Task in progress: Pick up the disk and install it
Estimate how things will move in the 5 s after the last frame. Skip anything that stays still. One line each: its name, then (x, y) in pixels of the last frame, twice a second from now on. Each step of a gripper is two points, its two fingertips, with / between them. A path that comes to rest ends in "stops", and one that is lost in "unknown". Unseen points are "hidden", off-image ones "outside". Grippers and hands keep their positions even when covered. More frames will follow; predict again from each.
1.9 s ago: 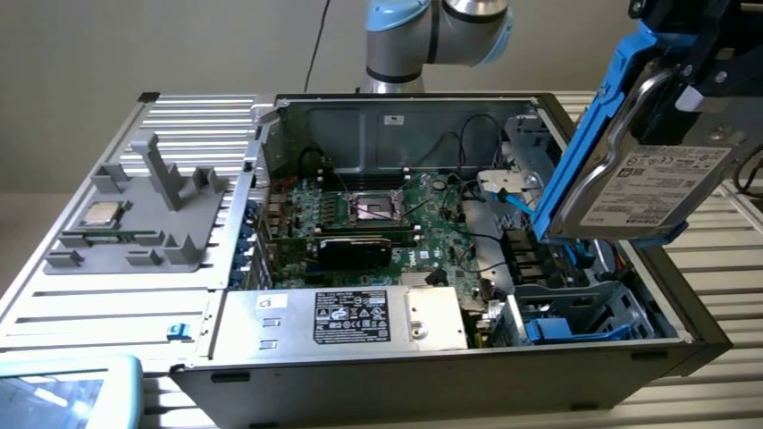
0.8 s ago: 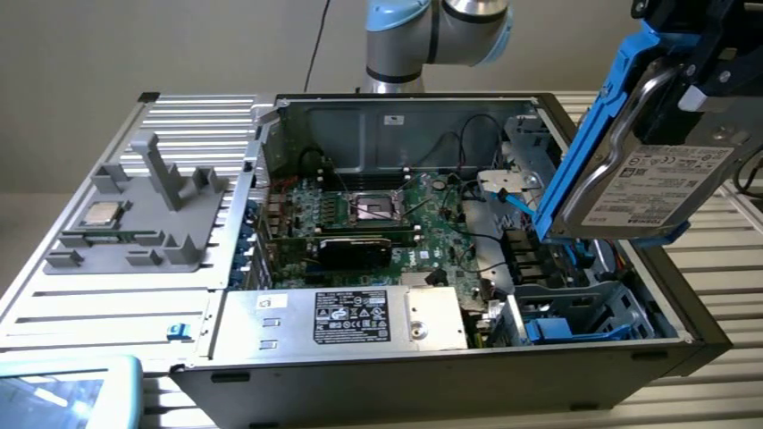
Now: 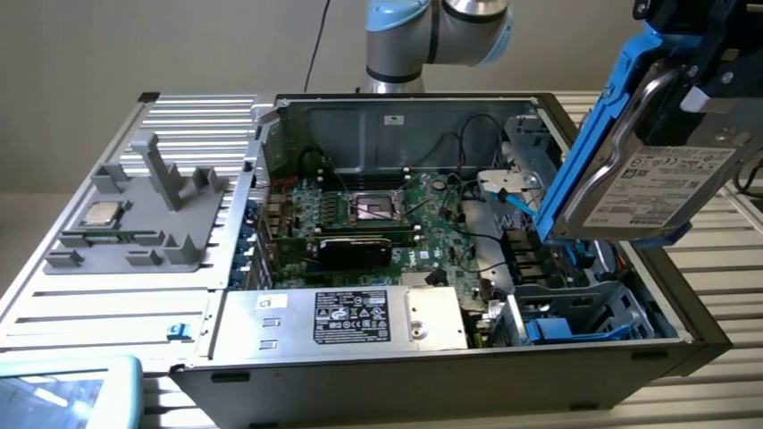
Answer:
hard disk in blue caddy: (662, 147) (663, 155) (662, 167) (658, 179) (654, 191) (648, 202) (643, 212) (637, 223) (633, 232) (630, 236) (627, 239)
gripper: (635, 109)/(658, 136) (636, 115)/(659, 142) (636, 129)/(658, 157) (632, 142)/(653, 171) (631, 157)/(651, 187) (630, 170)/(650, 201) (624, 181)/(643, 212) (618, 191)/(636, 222) (613, 200)/(631, 231) (609, 208)/(626, 239) (604, 210)/(620, 240)

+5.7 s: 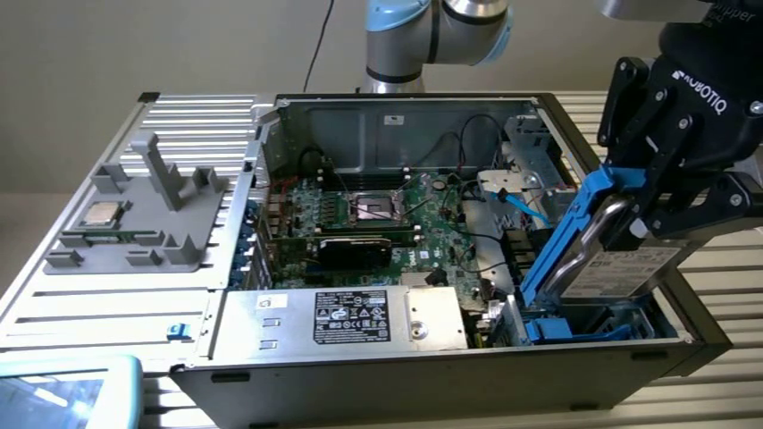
hard disk in blue caddy: (624, 244) (622, 246) (620, 249) (619, 250) (618, 252) (617, 253) stops
gripper: (602, 211)/(618, 241) (602, 213)/(618, 242) (601, 215)/(616, 244) (598, 219)/(614, 248) (597, 221)/(612, 250) (595, 223)/(610, 252) stops

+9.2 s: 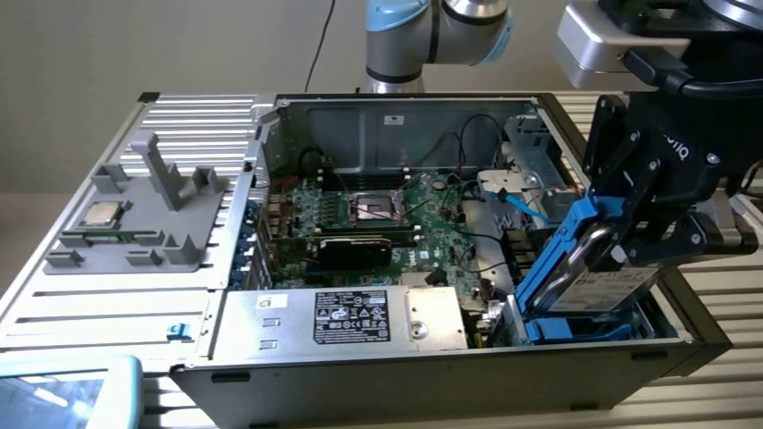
hard disk in blue caddy: (609, 263) (609, 265) (609, 266) (609, 266) (605, 271) (587, 294) (570, 316) stops

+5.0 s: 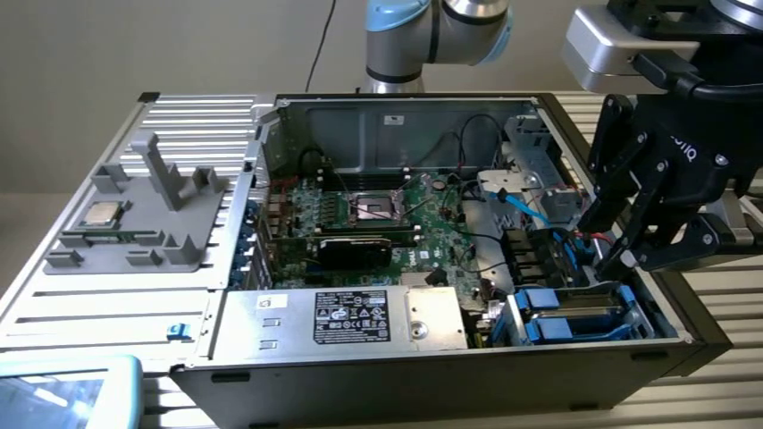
gripper: (593, 230)/(612, 268) (592, 226)/(615, 271) (598, 221)/(625, 273) (623, 219)/(652, 270) (638, 214)/(668, 264) (636, 210)/(665, 258) (631, 209)/(659, 255) (622, 203)/(648, 246) (620, 200)/(646, 243) stops

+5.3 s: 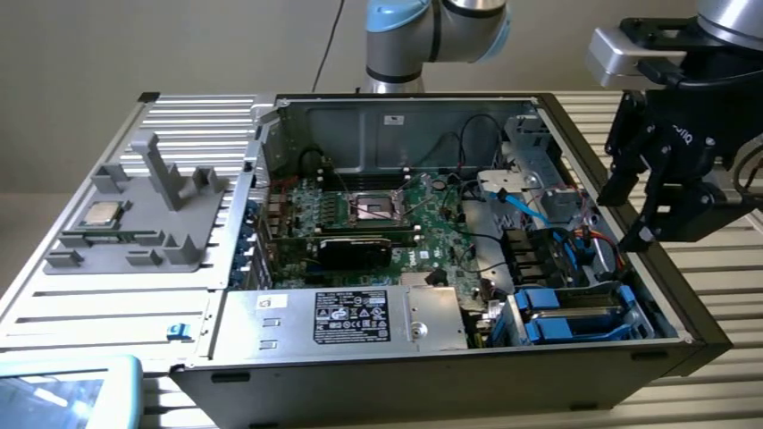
gripper: (611, 204)/(633, 245) (599, 209)/(619, 250) (599, 213)/(616, 253) (593, 216)/(608, 257) (590, 219)/(604, 259) (583, 220)/(596, 260) (579, 220)/(590, 259) (577, 219)/(587, 257) (577, 222)/(585, 258) (577, 230)/(582, 252) (577, 230)/(582, 252)

